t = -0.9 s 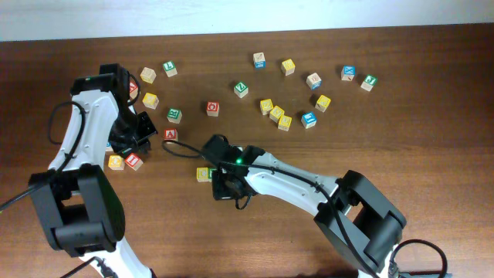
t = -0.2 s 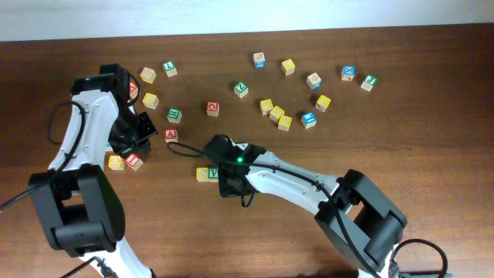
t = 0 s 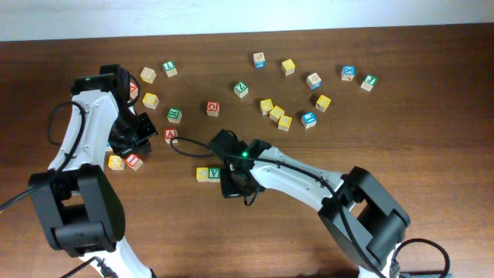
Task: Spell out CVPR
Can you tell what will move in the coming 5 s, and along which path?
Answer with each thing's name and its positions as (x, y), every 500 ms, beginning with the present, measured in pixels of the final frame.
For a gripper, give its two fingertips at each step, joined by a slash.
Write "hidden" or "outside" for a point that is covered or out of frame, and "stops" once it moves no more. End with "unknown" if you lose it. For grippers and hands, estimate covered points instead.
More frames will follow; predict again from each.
robot's left gripper: (149, 152)/(149, 152) (178, 183)/(178, 183) (193, 176)/(193, 176) (196, 177)/(196, 177) (197, 177)/(197, 177) (195, 179)/(196, 179) (177, 162)/(177, 162) (152, 182)/(194, 171) (149, 207)/(191, 193) stops
robot's right gripper: (236, 191)/(236, 190) (272, 164)/(272, 164) (249, 175)/(249, 175) (245, 180)/(245, 180) (246, 180)/(246, 180) (248, 178)/(249, 179) (266, 171)/(274, 171) (288, 195)/(331, 189) (299, 213)/(342, 207) (299, 166)/(341, 165) (351, 154)/(389, 158)

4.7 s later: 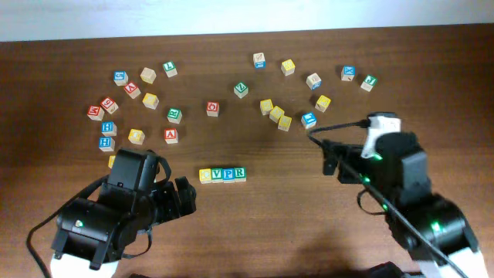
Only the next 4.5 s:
robot's left gripper: (149, 207)/(191, 193) (149, 207)/(191, 193) (149, 207)/(191, 193) (149, 207)/(191, 193) (149, 207)/(191, 193) (151, 188)/(193, 193) (161, 175)/(199, 187) (133, 174)/(175, 177) (105, 182)/(148, 174) (106, 182)/(149, 174)
robot's right gripper: (327, 143)/(367, 145) (343, 161)/(379, 160) (336, 168)/(375, 158) (336, 171)/(374, 164) stops

